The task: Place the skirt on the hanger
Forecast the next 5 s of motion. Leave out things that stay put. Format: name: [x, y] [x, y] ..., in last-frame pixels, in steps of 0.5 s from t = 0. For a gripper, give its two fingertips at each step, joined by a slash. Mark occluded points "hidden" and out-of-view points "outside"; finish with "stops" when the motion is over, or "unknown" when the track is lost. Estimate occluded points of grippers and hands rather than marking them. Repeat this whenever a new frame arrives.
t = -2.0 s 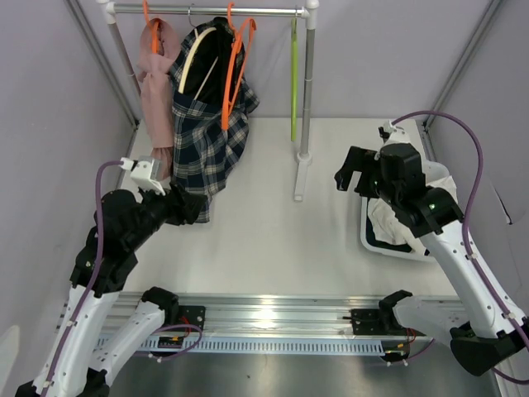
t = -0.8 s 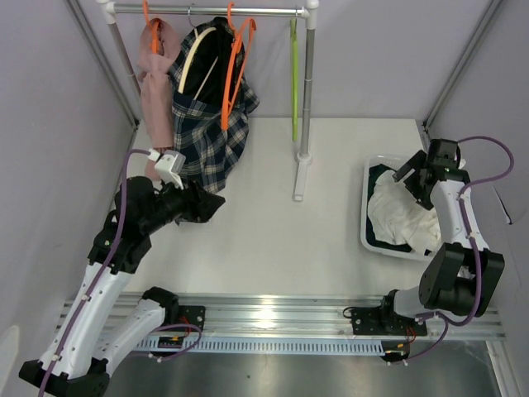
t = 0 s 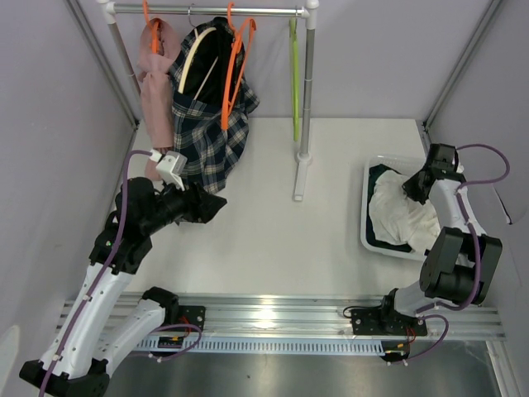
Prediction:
white ruffled skirt: [405, 211] [379, 172] [326, 214] [287, 243] [285, 250] [285, 251] [285, 251] [286, 249] [291, 237] [281, 209] [272, 225]
robot's left gripper: [209, 194]/[225, 199] [208, 194]/[224, 199] [207, 192]/[223, 196] [219, 218]/[234, 219] [233, 229]/[248, 229] [231, 227]/[246, 226] [243, 247]/[256, 248] [247, 251]/[249, 251] [240, 219]/[240, 219] [234, 197]/[234, 197] [235, 237]/[243, 238]
robot's right gripper: [407, 193]/[407, 193] [373, 124]/[373, 124] [297, 180]/[297, 180] [255, 233]/[266, 232] [288, 201]/[303, 203] [299, 205]/[310, 205] [307, 224]/[314, 224] [312, 229]/[312, 229] [311, 201]/[311, 201] [314, 179]/[314, 179] [316, 231]/[316, 231]

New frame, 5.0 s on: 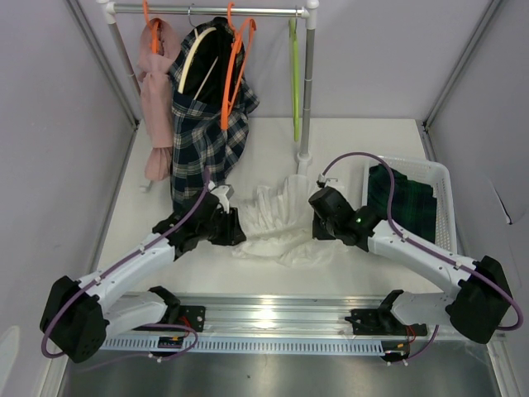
orange plastic hanger: [237, 68] [237, 68] [237, 68] [237, 68] [237, 68] [237, 68] [238, 68] [239, 64] [240, 61] [236, 65] [242, 102]
robot's left gripper: [235, 237]/[245, 238] [231, 218]/[246, 222] [208, 101]/[229, 106] [227, 60]/[250, 62] [224, 58]/[247, 61] [230, 64]/[250, 67] [237, 65]/[245, 66] [239, 64]/[241, 64] [240, 59]/[242, 59] [236, 60]/[238, 60] [241, 98]/[243, 99]

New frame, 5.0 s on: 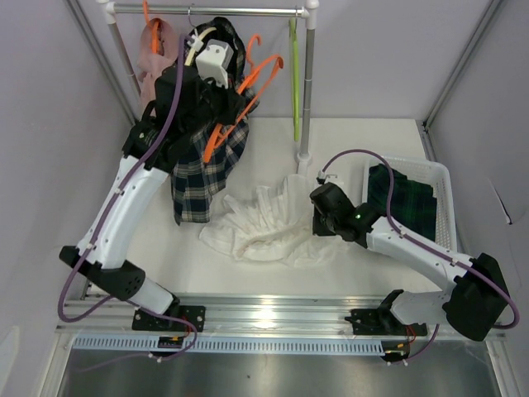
white ruffled skirt: [274, 225] [276, 224] [279, 223] [281, 223] [282, 222] [284, 223] [289, 226] [295, 230] [299, 232] stops
orange plastic hanger: [243, 99] [227, 157] [225, 212] [236, 240] [244, 236] [256, 233] [274, 232] [291, 234] [299, 236] stops
robot's left gripper: [241, 99]/[243, 99] [225, 153]/[227, 154] [211, 214]/[212, 215] [227, 243]/[228, 244] [238, 237]/[238, 238] [247, 235]/[248, 236] [263, 231]/[264, 231] [280, 233]/[281, 233] [286, 235]/[287, 236] stops
robot's right gripper: [316, 226]/[316, 226] [315, 226]/[315, 226] [313, 219]/[313, 219] [315, 216]/[315, 216] [314, 218]/[314, 218] [309, 216]/[309, 216] [305, 215]/[305, 215] [313, 230]/[313, 230] [306, 224]/[318, 222] [298, 217]/[311, 215] [304, 218]/[305, 218]

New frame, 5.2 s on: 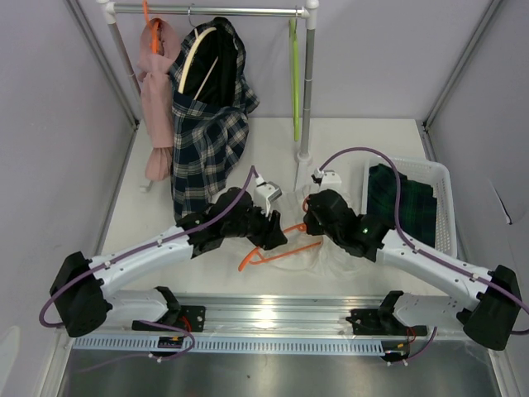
white ruffled skirt: [302, 232] [304, 232] [309, 232] [313, 231] [314, 231] [315, 231] [315, 231] [315, 231] [315, 230] [313, 229] [307, 228]
orange plastic hanger: [303, 238] [310, 238] [315, 237] [318, 236] [318, 234] [319, 234] [320, 234] [320, 235] [322, 231] [324, 224] [321, 219]
robot's left gripper: [277, 233]/[286, 240] [255, 221]/[265, 225] [261, 252]/[268, 255] [267, 254]/[275, 257] [270, 252]/[278, 255] [272, 256]/[280, 259] [273, 254]/[277, 256] [277, 254]/[279, 255] [271, 243]/[271, 243] [261, 241]/[261, 241] [252, 240]/[252, 240]
robot's right gripper: [306, 218]/[307, 218] [313, 219]/[314, 219] [316, 217]/[317, 217] [318, 217]/[319, 217] [320, 216]/[321, 216] [321, 216]/[322, 216] [321, 216]/[322, 217] [321, 217]/[322, 217] [323, 214]/[324, 214] [331, 206]/[332, 206] [328, 204]/[329, 204]

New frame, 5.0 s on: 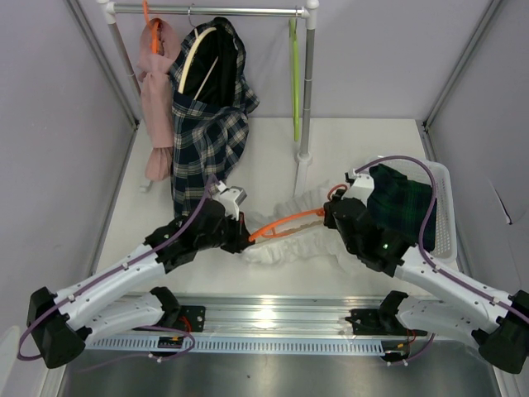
white ruffled skirt: [308, 228] [300, 229] [299, 229] [299, 231] [296, 235] [293, 238] [290, 236] [287, 236] [280, 238] [274, 239] [273, 239]
orange plastic hanger: [321, 219] [321, 220] [321, 218] [321, 216] [320, 215] [318, 215] [313, 214] [308, 211] [302, 210] [298, 206] [297, 205]
robot's left gripper: [253, 240]/[253, 240] [245, 236]/[245, 236] [245, 241]/[245, 241] [249, 243]/[249, 243] [252, 236]/[252, 236] [266, 224]/[266, 224] [273, 220]/[273, 220] [274, 218]/[274, 218] [263, 210]/[274, 219] [251, 202]/[262, 216] [267, 216]/[275, 227]
robot's right gripper: [328, 203]/[329, 203] [330, 203]/[331, 203] [330, 200]/[331, 200] [332, 197]/[332, 197] [328, 197]/[329, 197] [325, 196]/[326, 196] [313, 200]/[314, 200] [301, 195]/[302, 195] [292, 198]/[293, 198] [294, 190]/[295, 190] [293, 191]/[294, 190]

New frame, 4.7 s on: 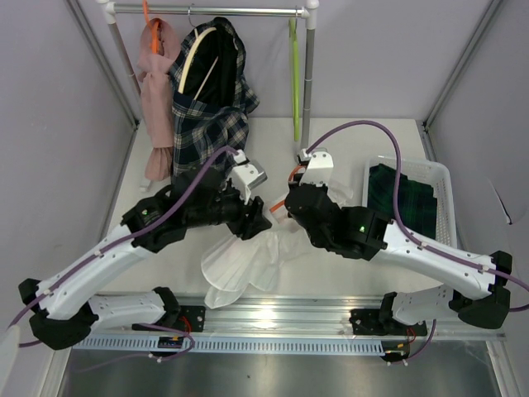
white ruffled skirt: [272, 241] [273, 238] [267, 239] [263, 240] [255, 240] [239, 213] [231, 182] [233, 145] [235, 115] [234, 105] [234, 104]
orange plastic hanger: [297, 204] [297, 206] [293, 205] [292, 207] [282, 203] [256, 169] [240, 132] [238, 91] [235, 59] [230, 52] [229, 51]
robot's left gripper: [260, 210]/[271, 224] [270, 219]/[272, 222] [266, 214]/[268, 217] [268, 213]/[270, 216] [259, 216]/[261, 218] [229, 193]/[232, 195] [232, 132]/[236, 133] [226, 79]/[229, 79] [225, 60]/[229, 60] [218, 52]/[222, 51] [225, 66]/[228, 66]
robot's right gripper: [293, 190]/[294, 190] [294, 192]/[295, 192] [292, 188]/[303, 187] [296, 192]/[309, 191] [297, 188]/[317, 185] [312, 180]/[332, 179] [321, 172]/[342, 172] [326, 174]/[347, 173] [330, 175]/[351, 175] stops

